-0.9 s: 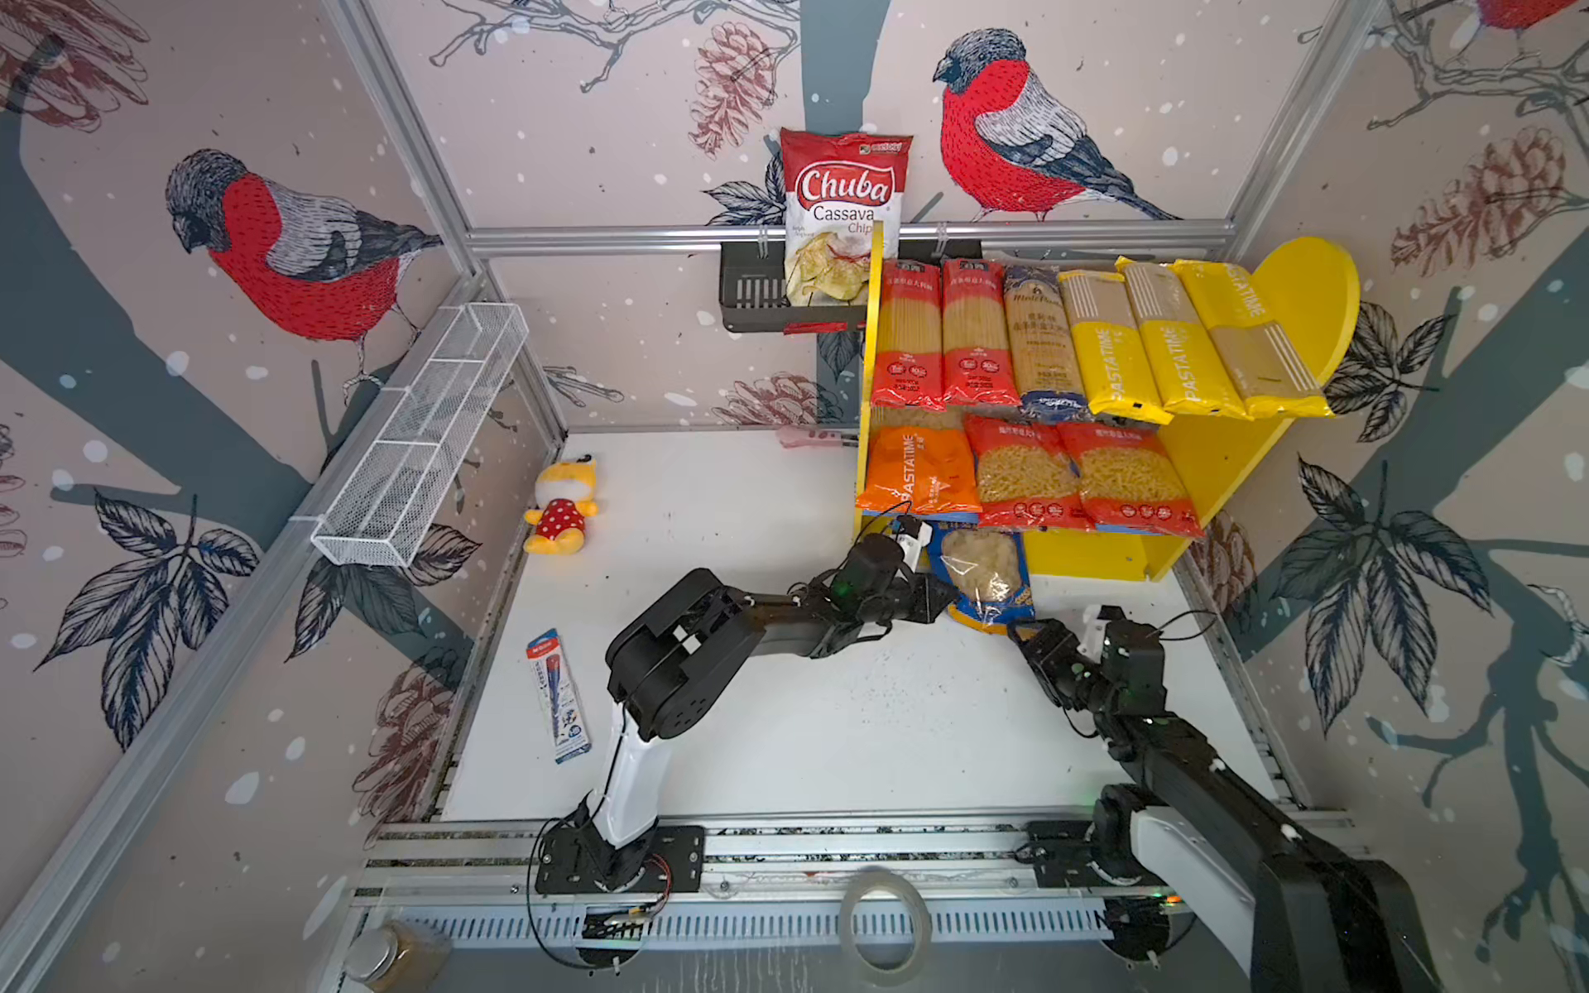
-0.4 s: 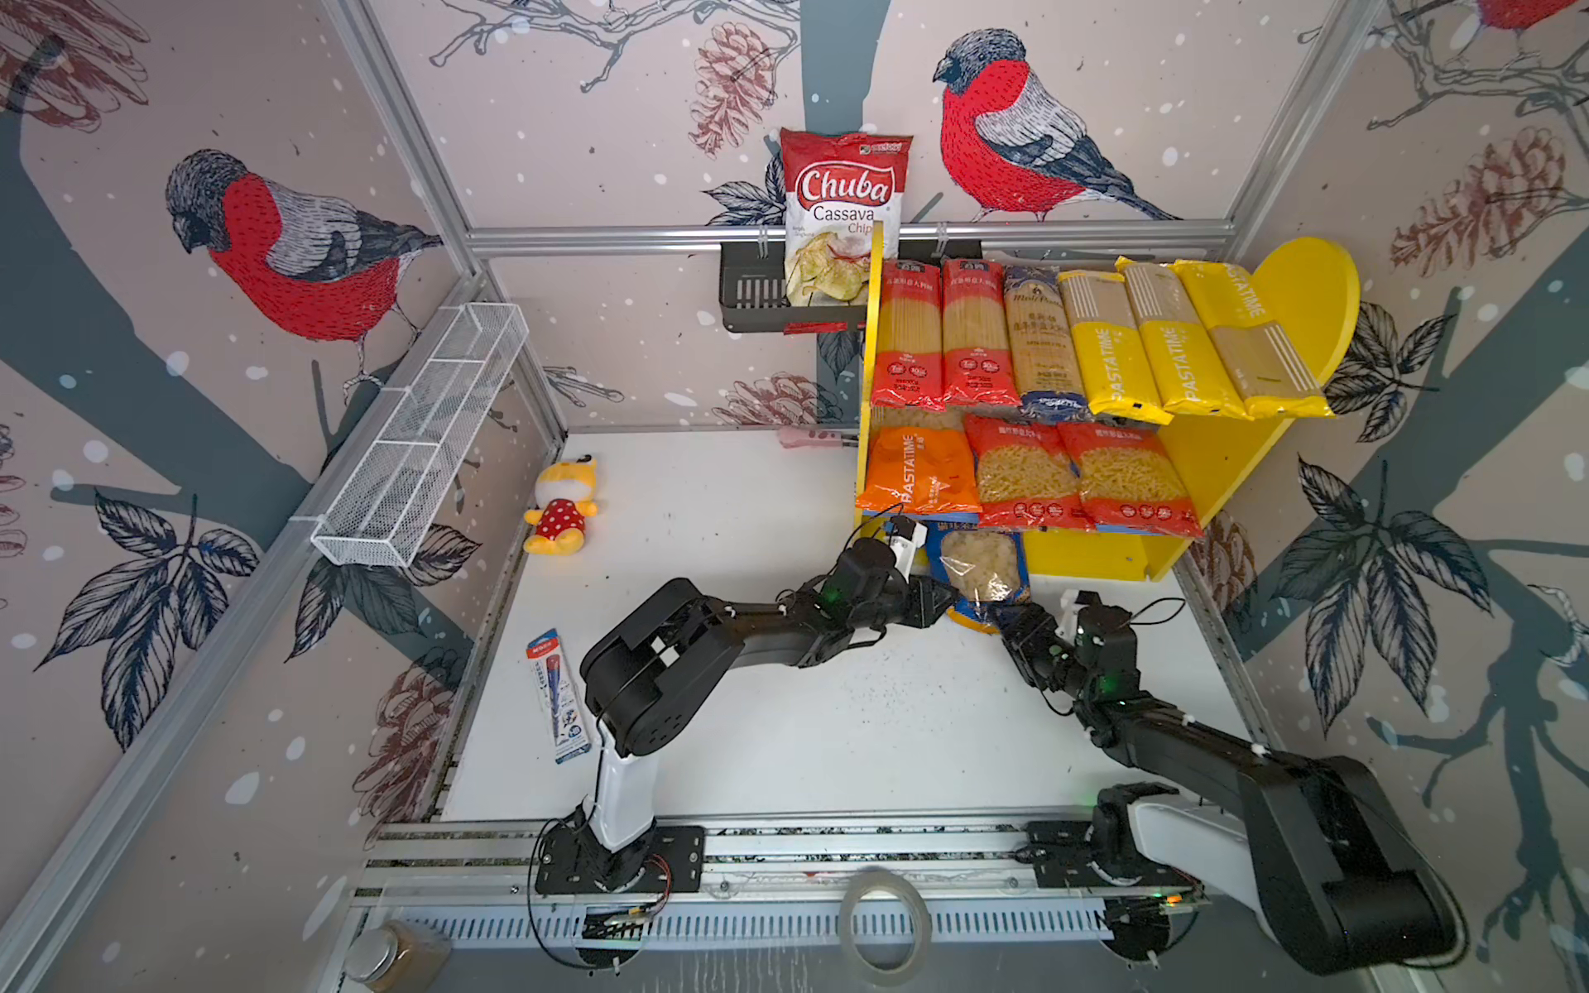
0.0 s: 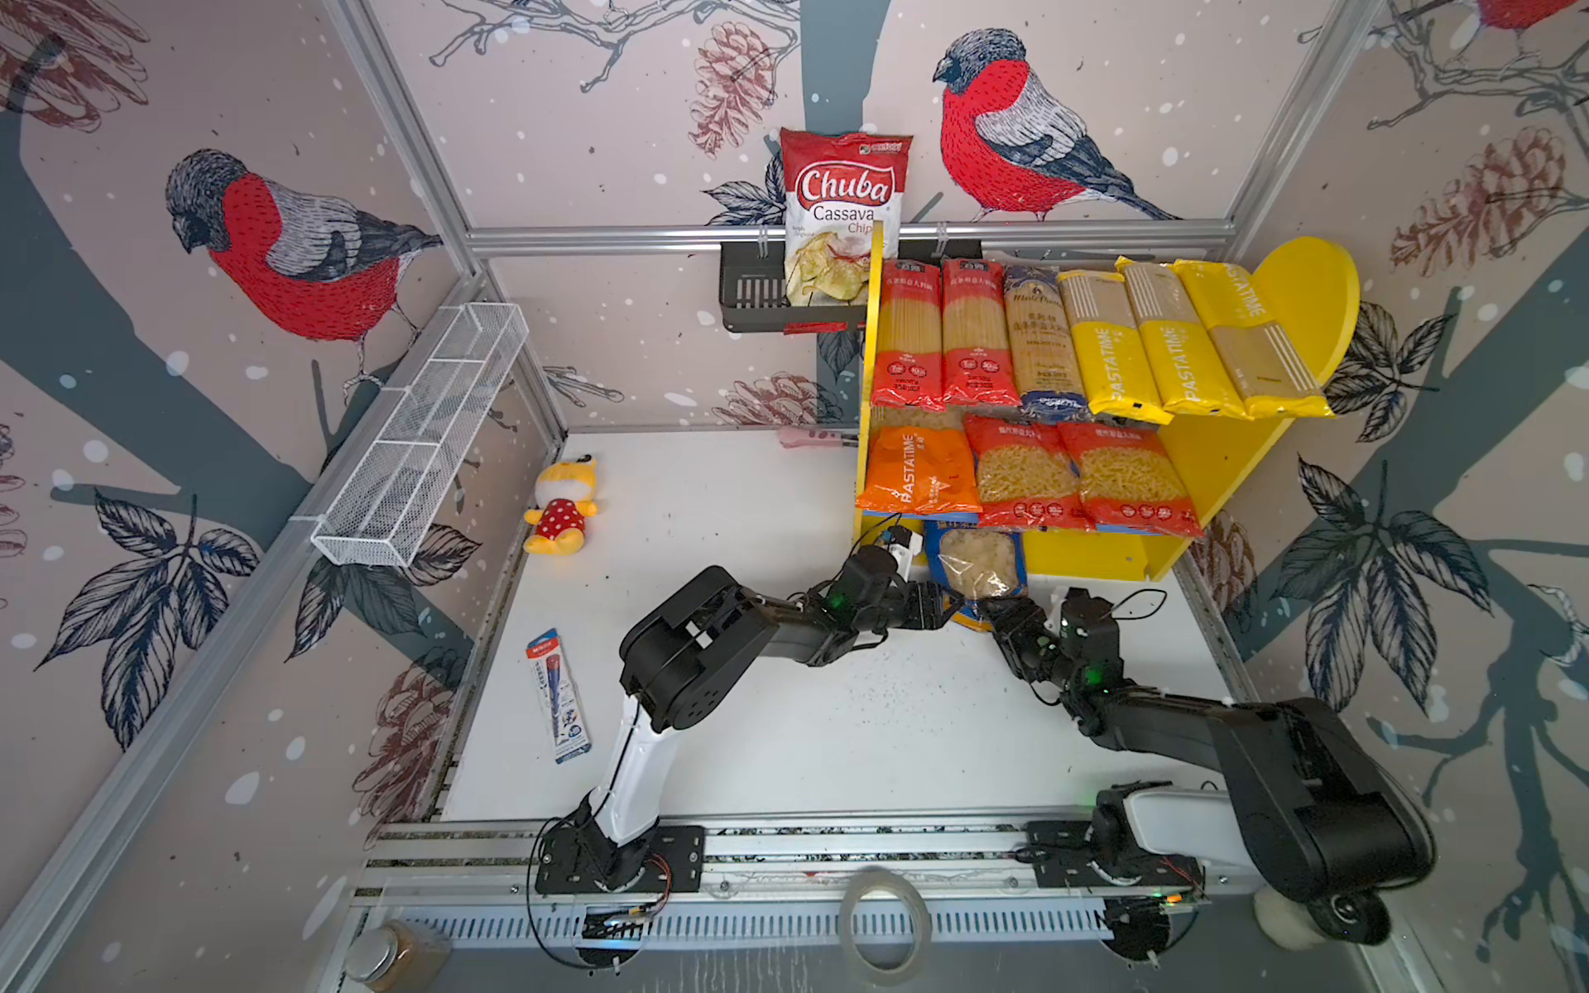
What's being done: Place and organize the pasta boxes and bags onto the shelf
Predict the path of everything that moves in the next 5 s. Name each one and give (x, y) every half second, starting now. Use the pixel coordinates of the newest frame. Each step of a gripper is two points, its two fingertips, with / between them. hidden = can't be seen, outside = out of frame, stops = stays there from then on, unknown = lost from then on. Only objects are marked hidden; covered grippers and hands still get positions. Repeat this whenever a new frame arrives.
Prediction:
blue pasta bag: (976, 568) (983, 564) (983, 559) (983, 553) (981, 546) stops
robot's left gripper: (936, 600)/(963, 600) (959, 586)/(974, 586) (961, 582)/(964, 582) (966, 575)/(968, 575) (964, 572)/(970, 571) (951, 567)/(963, 567) (923, 587)/(936, 587) (899, 585)/(915, 585) (911, 573)/(941, 572) (934, 562)/(964, 559) (944, 549)/(960, 548)
robot's right gripper: (982, 602)/(994, 630) (999, 593)/(1011, 619) (1002, 595)/(1018, 624) (995, 594)/(1007, 629) (988, 586)/(989, 598) (1003, 561)/(1003, 567) (1023, 558)/(1023, 564) (988, 550)/(989, 565) (994, 568)/(998, 591) (1015, 555)/(1027, 585) (1002, 561)/(1005, 569)

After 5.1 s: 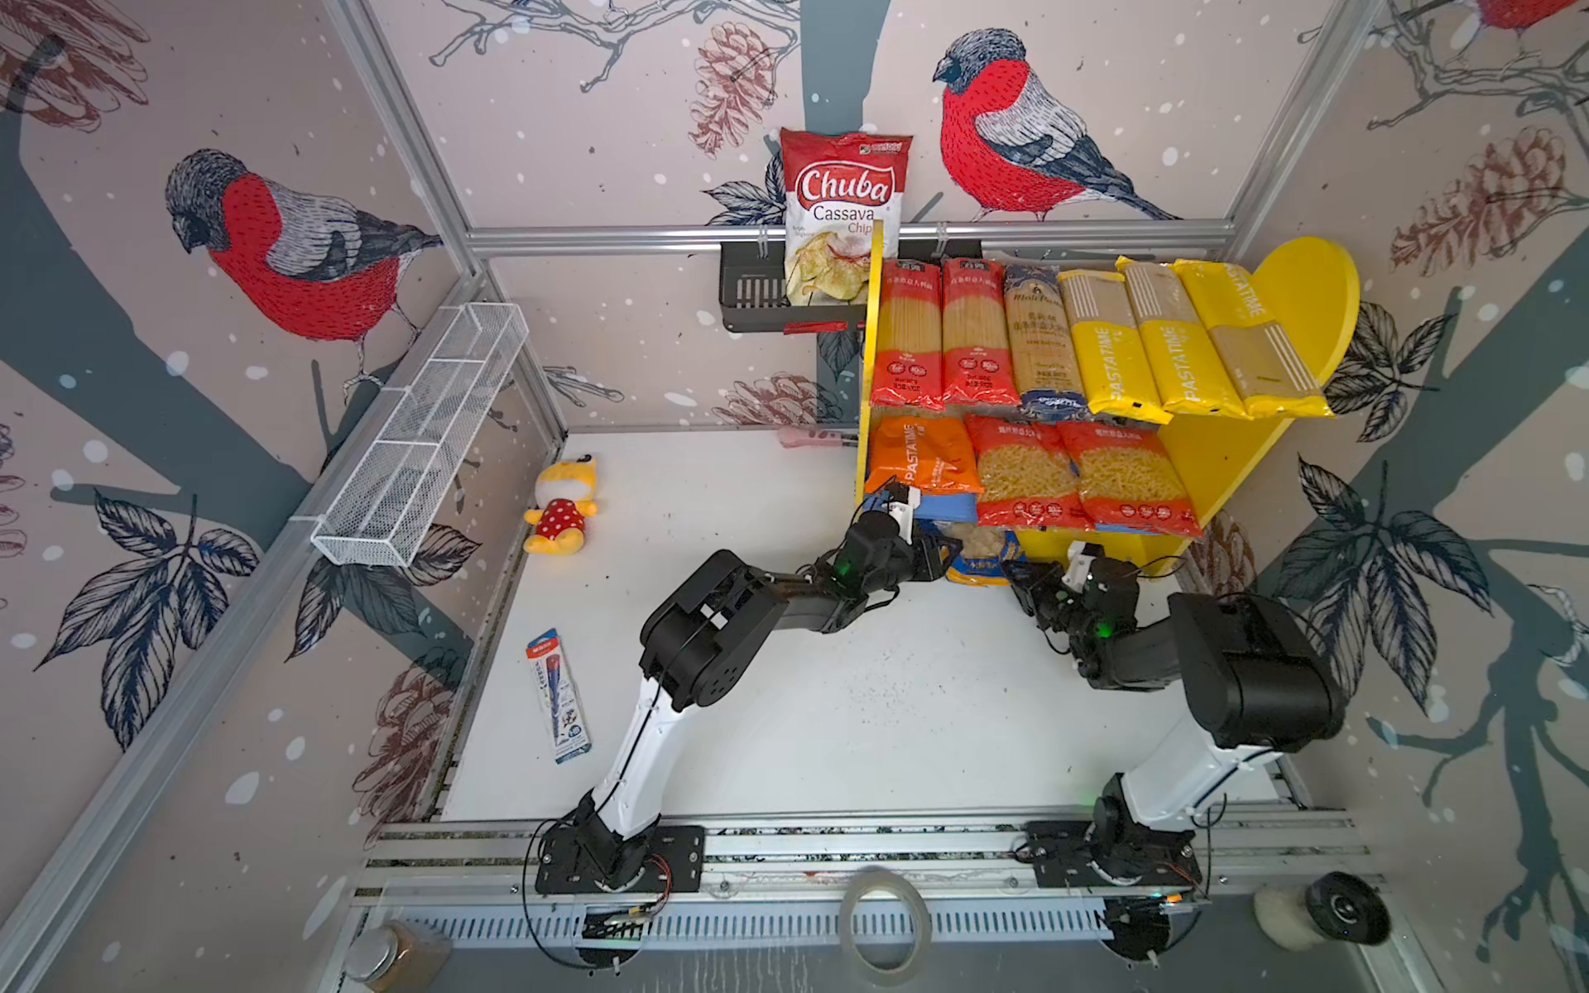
robot's left gripper: (947, 546)/(962, 546) (956, 549)/(971, 549) (942, 555)/(955, 554) (926, 576)/(940, 575) (914, 584)/(929, 583) (854, 576)/(885, 583) (632, 570)/(690, 558) (585, 590)/(646, 570) (590, 568)/(652, 550) stops
robot's right gripper: (1004, 565)/(1006, 570) (1029, 558)/(1030, 561) (1020, 561)/(1021, 563) (1011, 561)/(1014, 565) (1006, 552)/(1016, 568) (1027, 571)/(1049, 589) (1118, 576)/(1162, 610) (1113, 568)/(1161, 599) (1119, 574)/(1171, 608) (1089, 565)/(1149, 592) (1082, 542)/(1142, 568)

